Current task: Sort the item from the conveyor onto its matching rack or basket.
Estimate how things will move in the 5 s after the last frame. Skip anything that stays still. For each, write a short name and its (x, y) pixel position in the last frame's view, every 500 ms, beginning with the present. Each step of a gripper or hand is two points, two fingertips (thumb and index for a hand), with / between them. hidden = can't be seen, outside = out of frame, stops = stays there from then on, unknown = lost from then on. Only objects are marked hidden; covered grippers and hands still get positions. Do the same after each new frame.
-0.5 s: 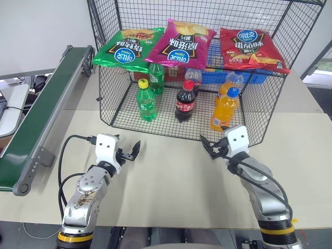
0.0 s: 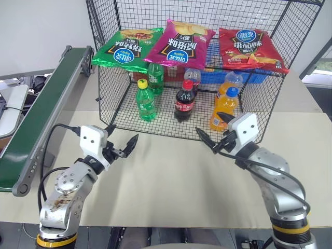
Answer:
red-capped cola bottle: (185, 102) (185, 102) (185, 102) (161, 90) (98, 62) (60, 45) (49, 55) (38, 68) (26, 92) (16, 121) (5, 149)
left gripper: (116, 124)/(138, 134) (110, 121)/(134, 130) (105, 119)/(130, 125) (103, 121)/(128, 126) (100, 131)/(125, 134) (91, 135)/(117, 136) (79, 133)/(107, 134) (25, 135)/(59, 130) (0, 135)/(23, 127) (0, 136)/(12, 130) (0, 138)/(2, 133)
right gripper: (196, 128)/(217, 113) (198, 123)/(220, 109) (200, 119)/(223, 105) (199, 119)/(221, 104) (193, 124)/(213, 107) (186, 125)/(204, 106) (182, 123)/(198, 103) (164, 114)/(174, 88) (153, 107)/(159, 77) (149, 102)/(153, 68) (146, 96)/(148, 59)
human hand with bead bracelet: outside outside (180, 81)/(200, 88) (155, 73)/(170, 78) (91, 50)/(103, 49) (53, 35)/(65, 30) (41, 31)/(57, 26) outside outside outside outside

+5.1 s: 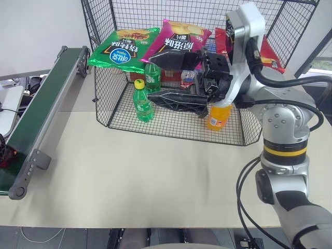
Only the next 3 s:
red-capped cola bottle: (4, 154) (54, 138) (105, 121) (152, 105) (183, 99) (178, 106) (177, 107)
left gripper: (0, 140)/(1, 134) (48, 127)/(58, 127) (97, 114)/(116, 120) (144, 101)/(167, 110) (176, 95)/(196, 103) (172, 101)/(190, 108) (167, 101)/(187, 112)
right gripper: (147, 96)/(148, 59) (159, 106)/(166, 74) (170, 115)/(184, 89) (182, 121)/(202, 102) (186, 125)/(208, 111) (190, 122)/(213, 109) (190, 118)/(213, 106)

